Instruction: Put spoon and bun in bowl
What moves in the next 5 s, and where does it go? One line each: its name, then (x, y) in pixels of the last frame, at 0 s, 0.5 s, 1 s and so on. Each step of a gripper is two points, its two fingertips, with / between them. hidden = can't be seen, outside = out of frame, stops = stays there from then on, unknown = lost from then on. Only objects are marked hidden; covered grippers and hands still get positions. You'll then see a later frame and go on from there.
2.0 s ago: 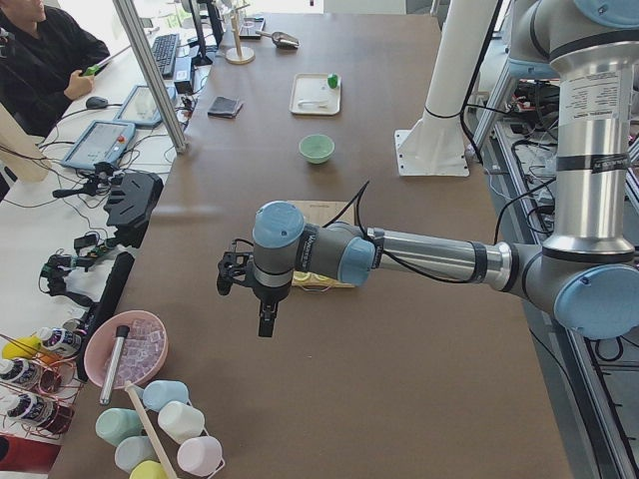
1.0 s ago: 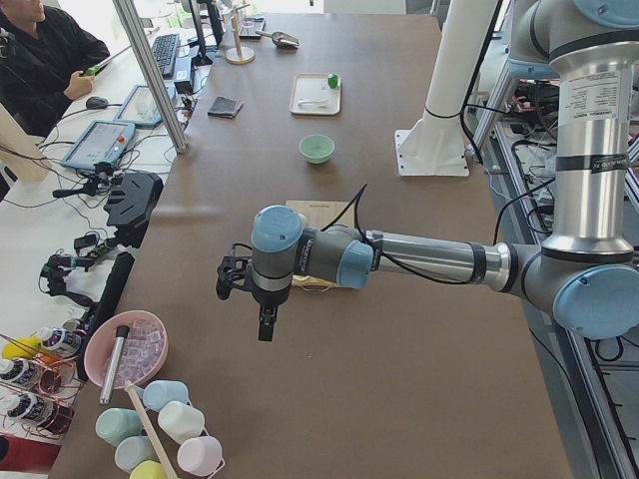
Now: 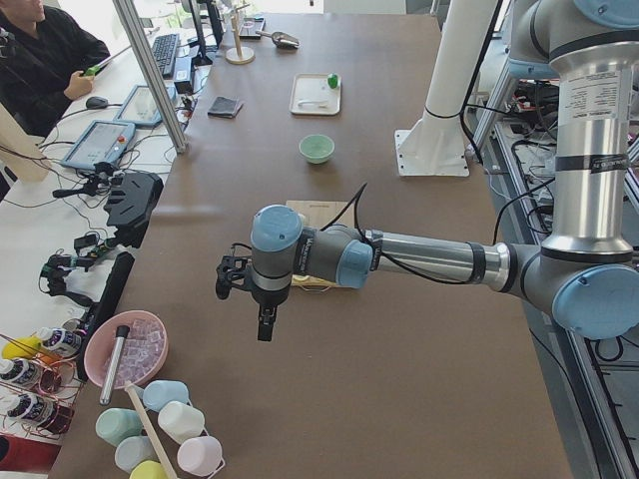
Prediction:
robot's left gripper: (265, 337)/(270, 302) (265, 336)/(270, 301) (263, 331)/(268, 297) (248, 293)/(259, 264) (239, 242)/(254, 218) (243, 222)/(256, 198) (245, 213)/(258, 190) (253, 211)/(266, 188) stops
robot's right gripper: (311, 6)/outside (311, 5)/outside (311, 6)/outside (306, 11)/(306, 3) (303, 18)/(301, 10) (303, 39)/(300, 31) (301, 71)/(301, 62) (306, 91)/(307, 80) (308, 100)/(308, 89) (310, 103)/(310, 93) (309, 105)/(309, 96)

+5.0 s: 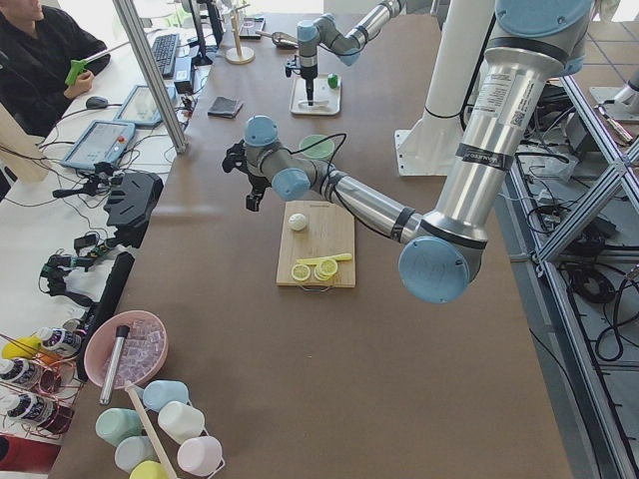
white spoon: (313, 103) (313, 103) (315, 103) (314, 99) (314, 99) (315, 103) (315, 107) (316, 111) (317, 116) (316, 122) (310, 133)
white bun: (298, 222) (298, 222) (298, 222) (298, 222) (298, 222) (298, 222) (298, 222) (297, 217) (295, 211) (292, 204) (283, 192)
robot's left gripper: (255, 210)/(268, 188) (255, 209)/(268, 188) (255, 210)/(268, 188) (254, 207)/(267, 186) (257, 206)/(271, 185) (274, 218)/(287, 199) (284, 228)/(297, 209) (290, 227)/(301, 210) (296, 220)/(299, 215) (288, 204)/(290, 202) (280, 191)/(282, 189)
robot's right gripper: (309, 105)/(309, 95) (310, 105)/(310, 99) (310, 106)/(310, 102) (309, 104)/(309, 102) (306, 95)/(306, 94) (305, 99)/(306, 98) (307, 108)/(308, 107) (309, 115)/(310, 113) (308, 119)/(309, 117) (308, 122)/(309, 121) (301, 134)/(302, 133)

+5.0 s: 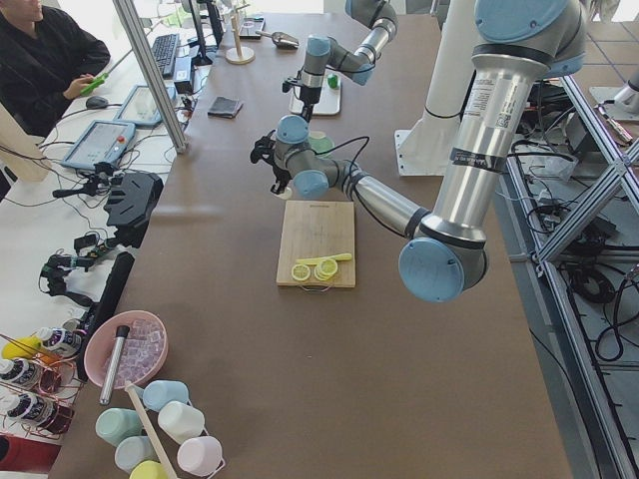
white spoon: (310, 133) (310, 137) (310, 142) (309, 143) (308, 145) (308, 146) (308, 146) (308, 146) hidden hidden hidden
white bun: (284, 193) (283, 189) (282, 185) (298, 170) (314, 155) (318, 151) (317, 152) (316, 153) hidden hidden hidden
robot's left gripper: (281, 192)/(282, 190) (279, 190)/(281, 188) (278, 184)/(279, 182) (287, 158)/(288, 156) (312, 142)/(313, 140) (319, 136)/(320, 134) (315, 142)/(320, 126) (302, 142)/(308, 122) (269, 149)/(279, 131) (231, 203)/(246, 182) (217, 278)/(232, 249)
robot's right gripper: (301, 133)/(302, 132) (301, 139)/(302, 138) (300, 139)/(304, 133) (293, 115)/(298, 107) (291, 93)/(294, 83) (292, 84)/(292, 74) (295, 78)/(295, 68) (303, 63)/(302, 52) (305, 34)/(305, 24) (313, 14)/(310, 6) (315, 5)/outside

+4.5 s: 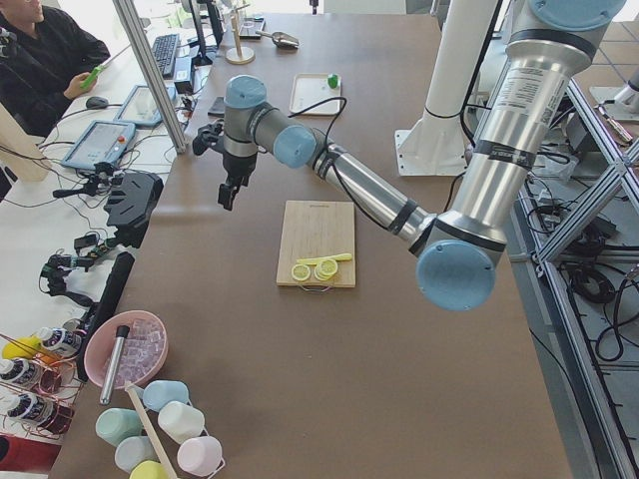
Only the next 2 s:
robot's left gripper: (228, 209)/(243, 187) (219, 282)/(233, 253) (244, 312)/(252, 281) (257, 320)/(261, 287) (271, 334)/(272, 300)

